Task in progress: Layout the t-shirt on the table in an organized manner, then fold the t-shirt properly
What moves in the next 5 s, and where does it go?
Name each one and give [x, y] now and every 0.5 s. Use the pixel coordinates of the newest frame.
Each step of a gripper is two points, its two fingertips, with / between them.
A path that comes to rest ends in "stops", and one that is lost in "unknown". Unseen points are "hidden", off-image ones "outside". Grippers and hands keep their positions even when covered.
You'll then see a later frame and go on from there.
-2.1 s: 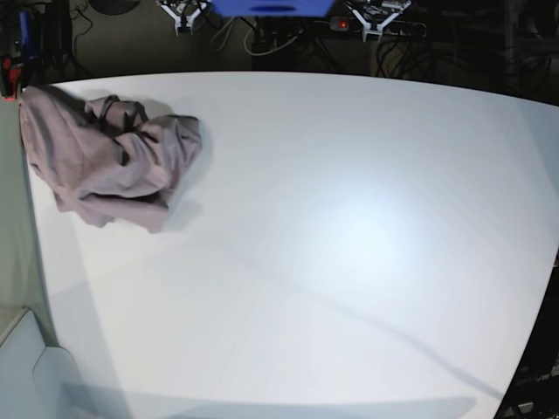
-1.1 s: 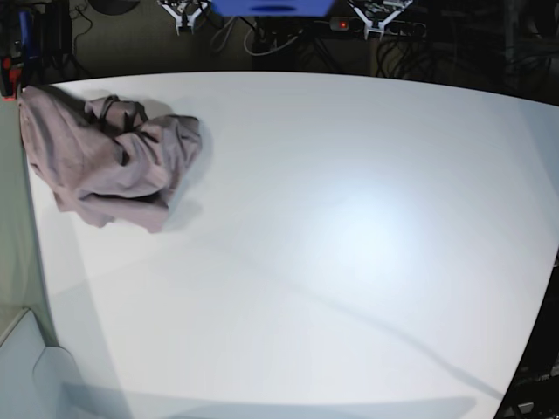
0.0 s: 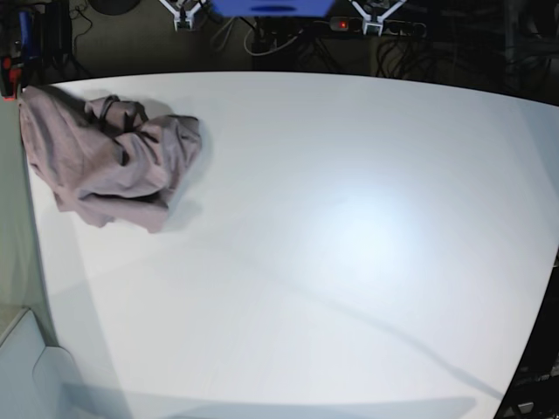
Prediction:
mauve t-shirt: [108, 160] [108, 160] [108, 160] [108, 160] [108, 160] [108, 160] [108, 160] [107, 161] [157, 173] [267, 197] [310, 200]
robot's left gripper: outside outside [397, 30]/[396, 30] [383, 64]/[382, 64] [314, 123]/[304, 119] [249, 139]/[227, 125] [208, 139]/[188, 124] [186, 143]/[168, 127] [231, 178]/[230, 177] [376, 260]/[374, 260] [442, 219]/[441, 219]
robot's right gripper: outside outside [144, 34]/[143, 34] [144, 83]/[142, 83] [145, 92]/[127, 95] [123, 98]/[103, 101] [111, 100]/[92, 102] [112, 99]/[92, 102] [110, 99]/[91, 102] [110, 104]/[91, 107] [165, 142]/[144, 146]

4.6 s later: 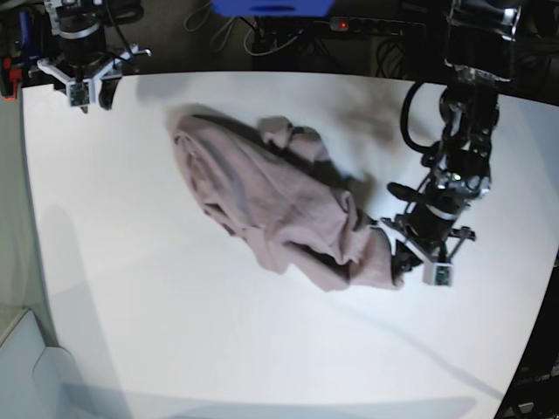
mauve t-shirt: [282, 201] [314, 200] [345, 199] [360, 199] [364, 200] [368, 213] [374, 240] [372, 267] [339, 267] [279, 266] [243, 270]
robot's left gripper: [394, 268]/[392, 268] [442, 211]/[441, 211] [447, 159]/[445, 159] [446, 158]/[445, 158] [446, 159]/[445, 159] [463, 162]/[462, 162] [507, 203]/[506, 204] outside outside outside [533, 248]/[532, 248]
robot's right gripper: [110, 108]/[90, 110] [178, 157]/[158, 162] [267, 220]/[235, 238] [362, 249]/[338, 274] [336, 226]/[314, 249] [333, 271]/[332, 272] [303, 363]/[302, 364] outside outside outside [131, 414]/[129, 414]

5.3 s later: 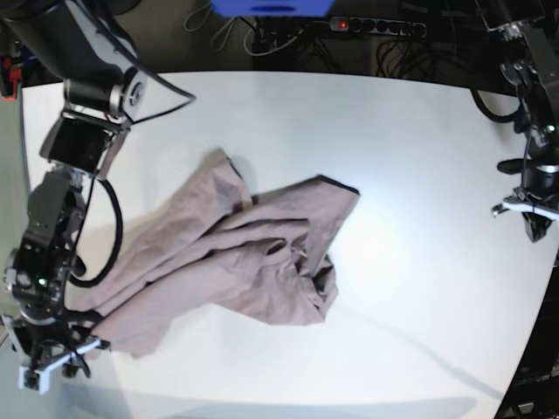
mauve t-shirt: [225, 255] [220, 259] [230, 259] [251, 257] [377, 227] [411, 217] [412, 216] [412, 216] [411, 216] [402, 212] [368, 203]
robot's left gripper: [532, 238]/[532, 238] [448, 237]/[447, 237] [332, 215]/[332, 214] [395, 227]/[395, 227] [537, 219]/[537, 219] [489, 220]/[489, 221] [466, 140]/[466, 140] [468, 137]/[468, 137] [468, 137]/[468, 137] [478, 138]/[478, 138] [495, 157]/[494, 157]
robot's right gripper: [71, 371]/[48, 364] [172, 297]/[133, 305] [165, 273]/[126, 283] [163, 273]/[124, 283] [232, 255]/[195, 276] [242, 253]/[206, 275] [283, 248]/[251, 279] [364, 256]/[344, 288] [344, 256]/[322, 281] [293, 258]/[274, 275] [260, 199]/[246, 214]

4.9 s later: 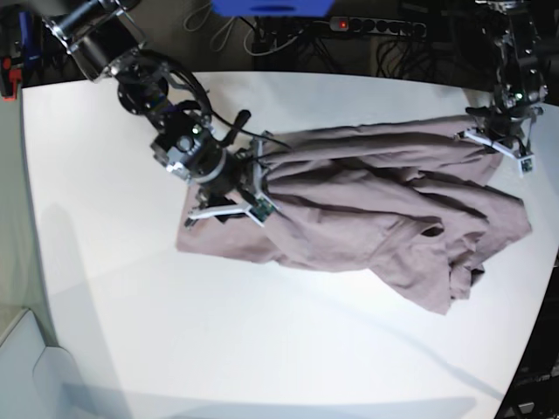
mauve t-shirt: [369, 203] [366, 203] [365, 203] [365, 214] [365, 234] [354, 230] [343, 227] [342, 222] [368, 209] [384, 201] [384, 200]
robot's left gripper: [488, 151]/[487, 151] [524, 155]/[524, 155] [521, 154]/[521, 154] [508, 156]/[508, 156] [499, 160]/[498, 160] [490, 167]/[490, 167] [521, 194]/[521, 194] [445, 185]/[445, 185] [507, 125]/[507, 125] [523, 159]/[523, 159] [518, 165]/[517, 165]
robot's right gripper: [263, 201]/[250, 216] [279, 281]/[262, 294] [334, 260]/[304, 281] [305, 257]/[300, 260] [230, 322]/[228, 323] [190, 261]/[183, 261] [165, 252]/[142, 254] [167, 240]/[144, 242] [170, 249]/[147, 251] [250, 257]/[229, 264] [256, 265]/[237, 272]

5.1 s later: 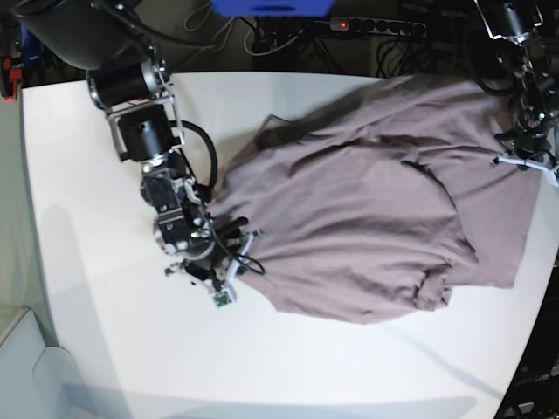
mauve t-shirt: [384, 200] [358, 209] [345, 204] [342, 204] [338, 204] [336, 204] [336, 204] [336, 204] [335, 204] [328, 200] [314, 195]
robot's left gripper: [520, 164]/[519, 164] [517, 164]/[517, 164] [522, 189]/[522, 189] [505, 177]/[504, 177] [512, 181]/[512, 181] [504, 195]/[504, 195] [504, 193]/[504, 193] [504, 194]/[504, 194] [504, 193]/[503, 193] [503, 192]/[502, 193] [505, 205]/[505, 205]
robot's right gripper: [242, 267]/[224, 273] [141, 264]/[123, 265] [140, 282]/[118, 282] [141, 208]/[118, 210] [198, 141]/[182, 143] [222, 130]/[208, 133] [234, 132]/[206, 138] [251, 127]/[219, 136] [238, 135]/[235, 136] [224, 109]/[222, 110] [159, 107]/[156, 108]

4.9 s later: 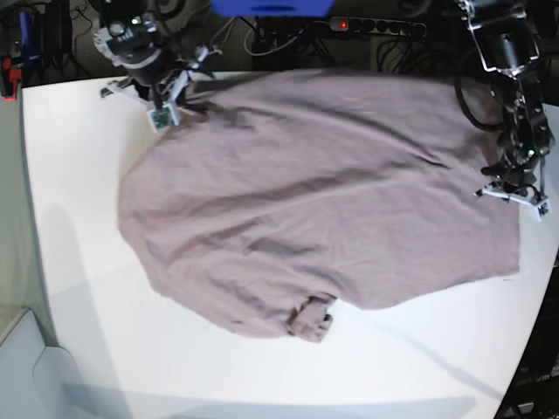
mauve t-shirt: [319, 196] [293, 188] [293, 188] [325, 206] [335, 212] [336, 212] [336, 212] [333, 210] [338, 202] [347, 194] [334, 194]
robot's left gripper: [502, 199]/[502, 199] [507, 214]/[507, 214] [448, 170]/[448, 170] [456, 191]/[456, 191] [447, 244]/[446, 244] [462, 261]/[462, 261] [459, 241]/[458, 241] [457, 167]/[456, 167] [492, 168]/[492, 168] [504, 172]/[503, 172] [509, 164]/[509, 164]
robot's right gripper: [181, 103]/[179, 103] [144, 108]/[141, 108] [149, 128]/[146, 128] [149, 136]/[146, 136] [295, 92]/[293, 94] [280, 79]/[278, 81] [264, 85]/[262, 86] [255, 76]/[233, 92] [206, 108]/[183, 122] [204, 206]/[184, 217] [192, 198]/[182, 204]

